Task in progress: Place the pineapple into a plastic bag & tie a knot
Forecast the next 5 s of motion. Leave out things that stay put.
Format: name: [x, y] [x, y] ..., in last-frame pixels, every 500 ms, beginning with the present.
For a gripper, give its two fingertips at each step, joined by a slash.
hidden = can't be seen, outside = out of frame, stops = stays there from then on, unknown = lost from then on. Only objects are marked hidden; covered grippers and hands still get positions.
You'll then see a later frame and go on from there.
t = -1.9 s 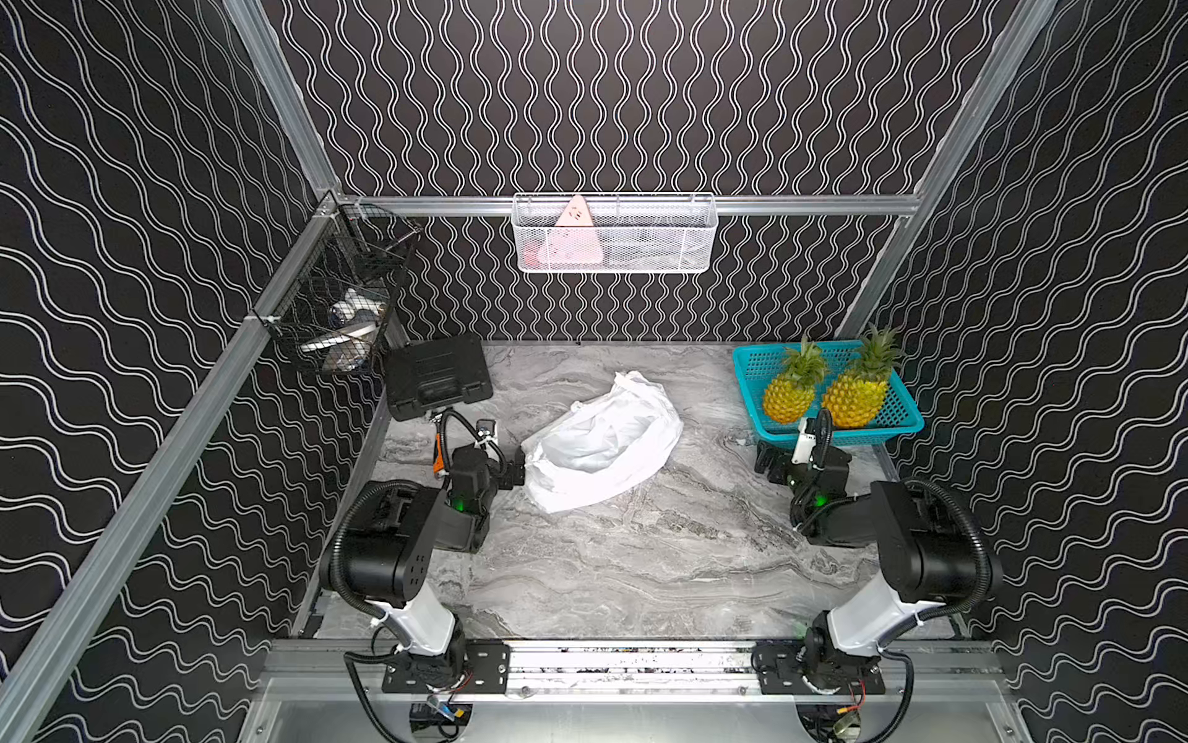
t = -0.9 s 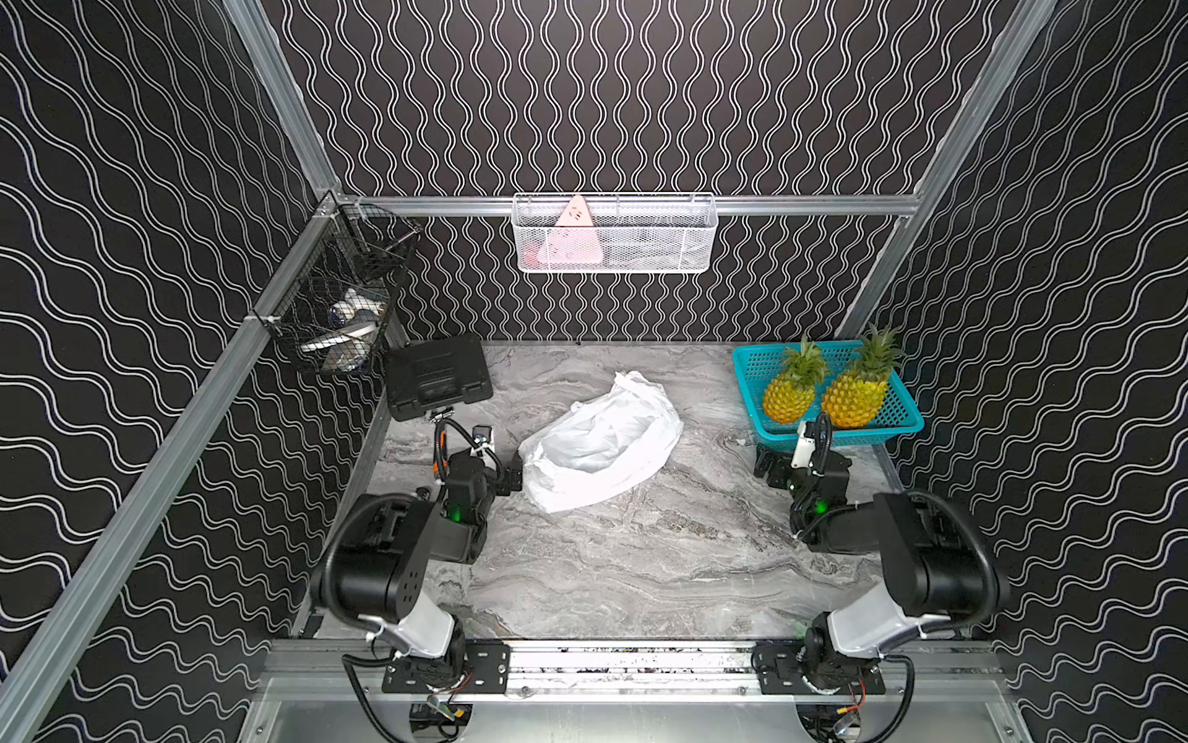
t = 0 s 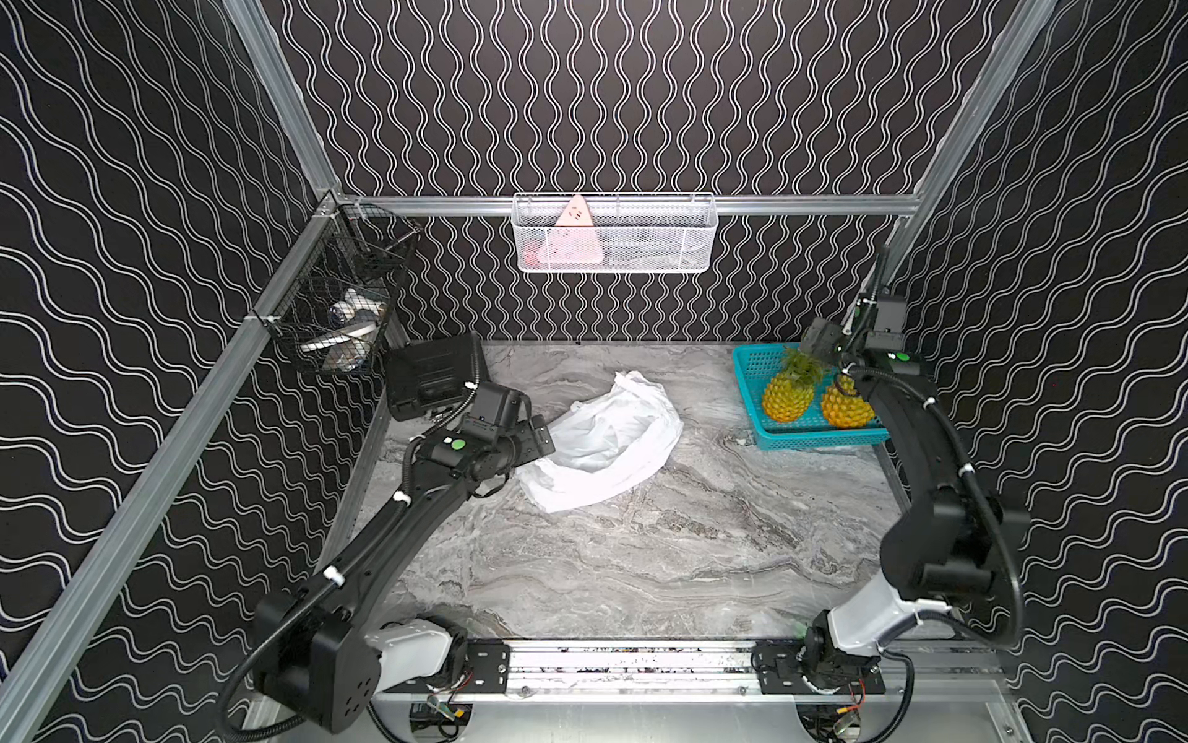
white plastic bag: [601, 444] [605, 444] [616, 441] [640, 481] [651, 500] stops
small pineapple: [794, 385] [787, 386] [792, 369] [694, 418] [638, 453] [627, 468] [616, 483] stops
large pineapple: [859, 385] [859, 385] [859, 385] [859, 385] [859, 385] [859, 385] [859, 385] [858, 385] [856, 386] [846, 386] [777, 336]
robot's left gripper: [501, 453]/[547, 436] [545, 478]/[581, 457] [561, 465]/[563, 464] [586, 486]/[587, 486] stops
robot's right gripper: [808, 332]/[856, 350] [774, 360]/[809, 369] [784, 356]/[799, 357] [687, 360]/[701, 353] [608, 453]/[620, 443] [606, 473]/[617, 462] [599, 469]/[636, 440] [782, 364]/[837, 368] [840, 354]/[888, 372] [862, 357]/[871, 359] [798, 304]/[815, 303]

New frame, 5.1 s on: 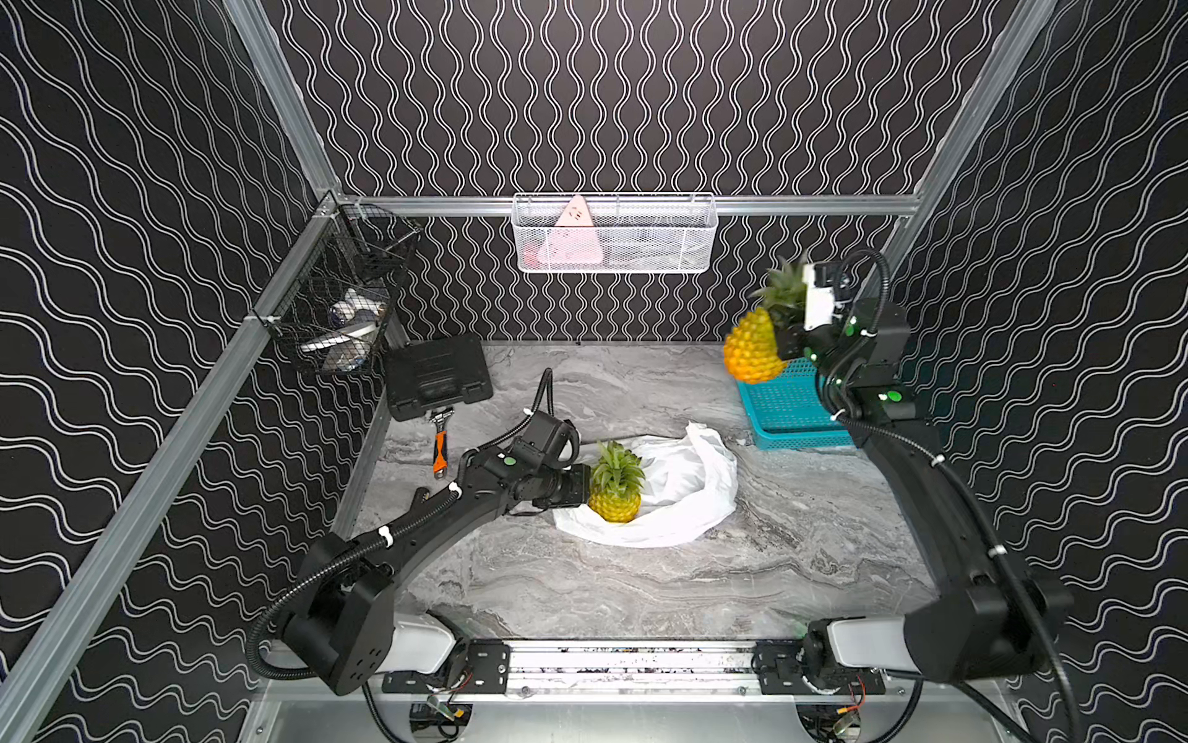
white plastic bag: [651, 490] [648, 492] [643, 494] [637, 492] [638, 492] [637, 493] [637, 498] [636, 506] [628, 500] [611, 502] [603, 503]
small pineapple: [616, 483] [616, 483] [614, 485] [610, 485] [607, 487] [606, 487] [604, 488] [602, 490] [605, 487] [595, 490] [589, 494]
large pineapple: [767, 329] [676, 454] [669, 472] [661, 470] [659, 471] [659, 465] [657, 462] [652, 464] [639, 459] [620, 459] [612, 460]
robot's left gripper: [589, 494]/[590, 494] [588, 495]/[588, 495] [587, 500]/[587, 500] [586, 499]/[587, 499] [586, 495]/[587, 495] [584, 495]/[585, 495] [582, 496]/[583, 496] [582, 495]/[582, 495] [580, 485]/[581, 485] [568, 442]/[569, 442] [564, 468]/[564, 468]
robot's right gripper: [772, 306]/[790, 302] [665, 435]/[680, 426] [659, 444]/[674, 435] [650, 450]/[665, 442] [714, 382]/[751, 375] [677, 451]/[703, 449] [673, 432]/[693, 432] [684, 445]/[707, 443] [689, 468]/[690, 468] [710, 424]/[712, 423] [641, 444]/[664, 434]

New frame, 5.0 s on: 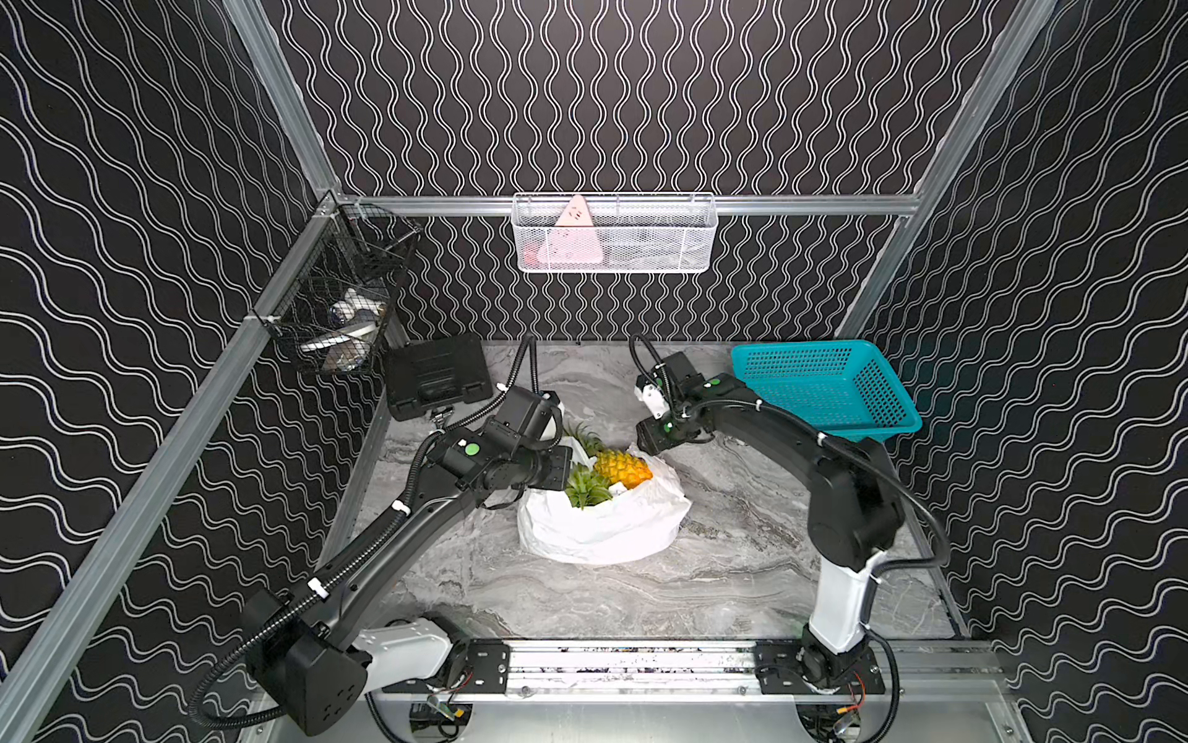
white plastic bag: [603, 503] [595, 521] [604, 530] [595, 504] [594, 500] [594, 500] [592, 503] [597, 505] [628, 482] [659, 460] [660, 443]
small pineapple: [588, 494] [575, 507] [578, 509] hidden hidden hidden hidden hidden hidden [635, 455] [629, 452]
large pineapple: [613, 461] [621, 484] [630, 493] [631, 476] [631, 474] [624, 476] [618, 485] [625, 487] [659, 471] [694, 454] [690, 450]
robot's left gripper: [564, 469]/[564, 469] [566, 472]/[567, 472] [577, 455]/[578, 455] [569, 407]/[570, 407] [576, 415]/[577, 415] [579, 417]/[580, 418] [582, 420]/[583, 421] [577, 420]/[578, 421] [591, 387]/[592, 387] [585, 429]/[585, 430] [603, 399]/[604, 399]
robot's right gripper: [639, 447]/[662, 437] [633, 485]/[643, 481] [658, 476]/[659, 476] [685, 394]/[687, 393] [661, 437]/[687, 435] [639, 448]/[663, 448] [608, 472]/[628, 469] [661, 436]/[663, 435] [725, 360]/[727, 360] [743, 390]/[745, 389] [742, 401]/[767, 384]

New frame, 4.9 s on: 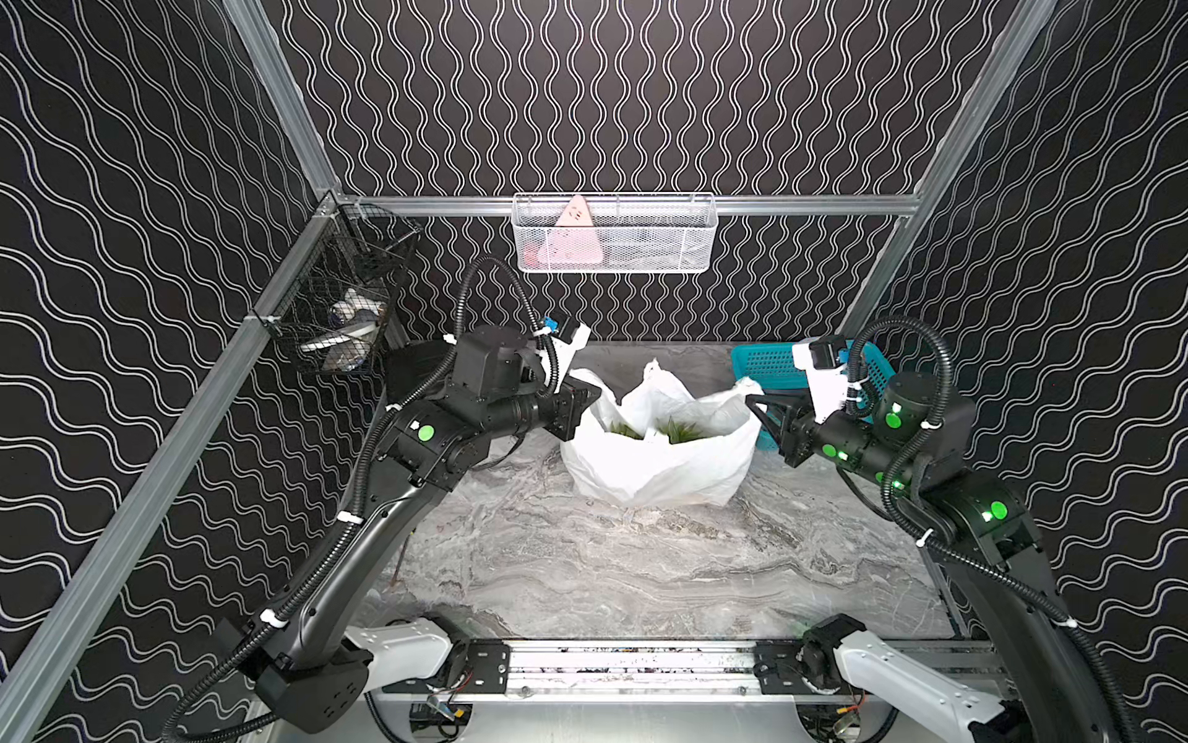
robot's left gripper: [600, 391]/[600, 391] [606, 401]/[607, 401] [616, 402]/[617, 402] [546, 396]/[591, 433] [591, 403]/[627, 443] [625, 414]/[626, 415] [631, 418]/[632, 419] [635, 424]/[635, 425] [593, 394]/[640, 431] [624, 376]/[663, 401] [616, 378]/[616, 379]
robot's right gripper: [748, 398]/[756, 393] [663, 417]/[683, 379] [600, 412]/[610, 391] [600, 385]/[600, 384] [600, 375]/[601, 374] [619, 380]/[626, 374] [654, 423]/[663, 376] [619, 406]/[621, 384] [616, 375]/[617, 374] [622, 369]/[624, 369] [653, 364]/[681, 347]

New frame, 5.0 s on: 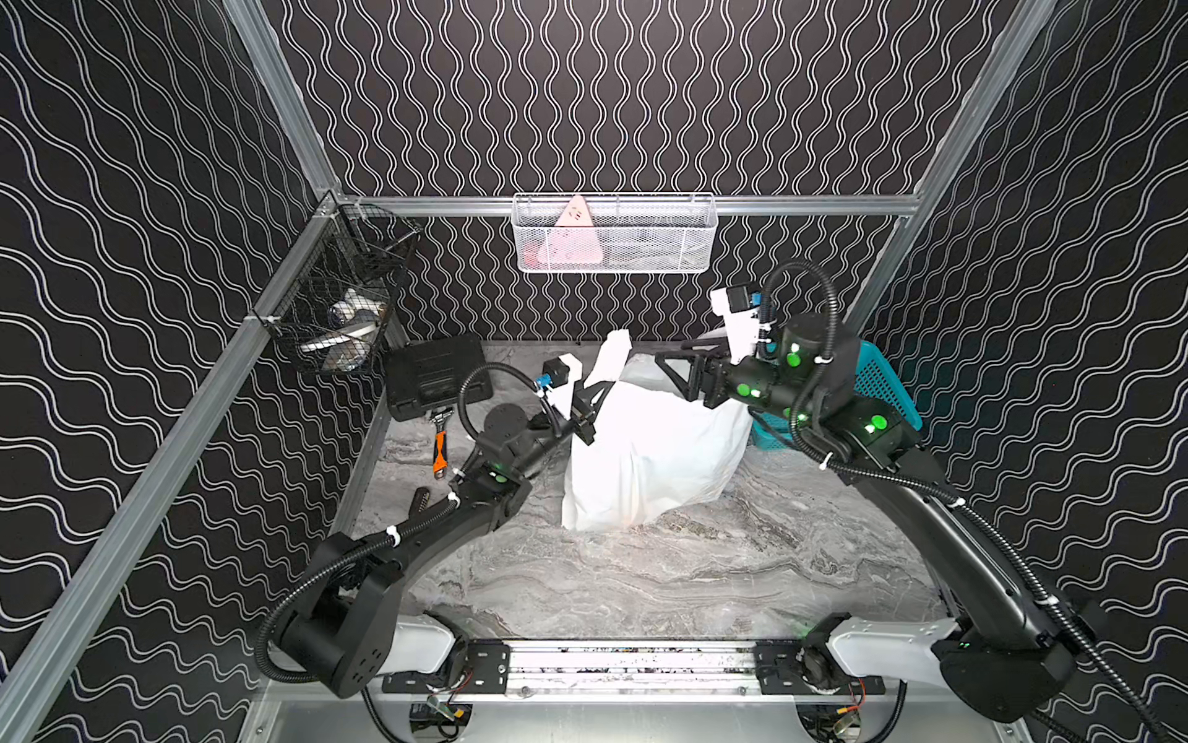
white plastic bag: [653, 440] [663, 442] [662, 447] [661, 444] [659, 442] [655, 439] [651, 439] [643, 445] [638, 467] [640, 481] [642, 484]
robot's left gripper: [614, 379]/[615, 380] [644, 393]/[644, 394] [629, 382]/[638, 401] [608, 388]/[653, 417] [626, 379]/[640, 386] [623, 388]/[624, 389] [622, 392]/[623, 393] [617, 395]/[618, 396] [610, 389]/[611, 389] [616, 397]/[617, 398] [619, 397]/[620, 398]
robot's right gripper: [654, 359]/[679, 348] [628, 407]/[639, 369] [616, 379]/[617, 378] [622, 371]/[623, 371] [626, 372]/[627, 372] [695, 342]/[743, 319] [741, 407]/[774, 385] [699, 356]/[699, 355] [683, 419]/[684, 418] [704, 473]/[730, 428] [692, 507]/[702, 460]

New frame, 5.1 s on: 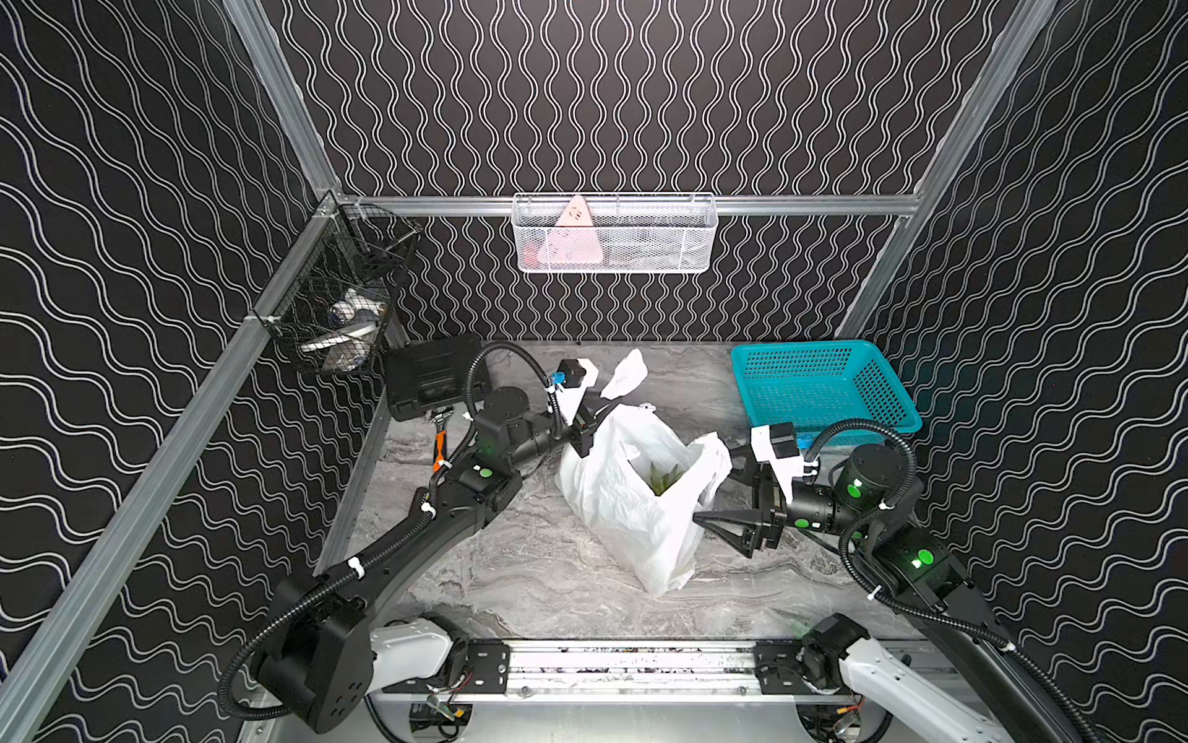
large pineapple: [659, 507] [657, 507] hidden hidden hidden hidden hidden hidden hidden hidden [651, 474]
robot's left gripper: [619, 397]/[620, 397] [620, 398]/[620, 399] [626, 403]/[626, 404] [635, 427]/[635, 428] [632, 437]/[632, 438] [631, 439]/[631, 441] [621, 436]/[630, 459] [621, 435]/[632, 469] [625, 430]/[635, 461] [630, 437]/[632, 443] [634, 434]/[634, 435]
robot's right gripper: [694, 514]/[700, 462] [653, 517]/[669, 466] [660, 464]/[662, 461] [671, 425]/[672, 423] [654, 438]/[654, 436] [646, 430]/[647, 428] [641, 429]/[642, 427] [632, 438]/[632, 436] [629, 439]/[630, 436] [630, 440]/[630, 438] [667, 410]/[676, 390]

